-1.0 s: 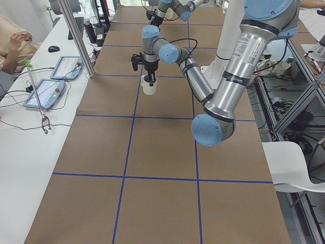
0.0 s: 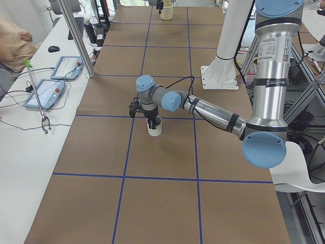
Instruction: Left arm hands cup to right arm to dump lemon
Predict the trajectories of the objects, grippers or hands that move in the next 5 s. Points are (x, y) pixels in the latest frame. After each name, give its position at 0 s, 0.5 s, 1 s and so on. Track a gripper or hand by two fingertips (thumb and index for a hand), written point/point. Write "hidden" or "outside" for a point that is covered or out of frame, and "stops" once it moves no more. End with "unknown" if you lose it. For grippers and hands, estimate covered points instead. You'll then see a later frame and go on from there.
white cup: (155, 127) (158, 135) (159, 138) (160, 141) stops
bystander's hand: outside (12, 36)/(9, 30) (15, 39)/(13, 34) (18, 43)/(17, 38) outside outside outside outside outside outside (16, 48)/(18, 44)
robot's left gripper: (154, 128)/(155, 128) (157, 139)/(157, 138) (159, 142)/(159, 141) (155, 140)/(155, 128) (151, 139)/(152, 124) (151, 144)/(152, 129) (155, 148)/(156, 133) (156, 150)/(157, 135) (157, 155)/(157, 140) (158, 160)/(156, 143) (156, 165)/(154, 148)
robot's right gripper: (160, 14)/(157, 10) (158, 13)/(156, 9) (158, 12)/(156, 8) (158, 12)/(157, 8) (159, 9)/(158, 4) (162, 4)/outside (164, 2)/outside (164, 1)/outside (165, 3)/outside stops

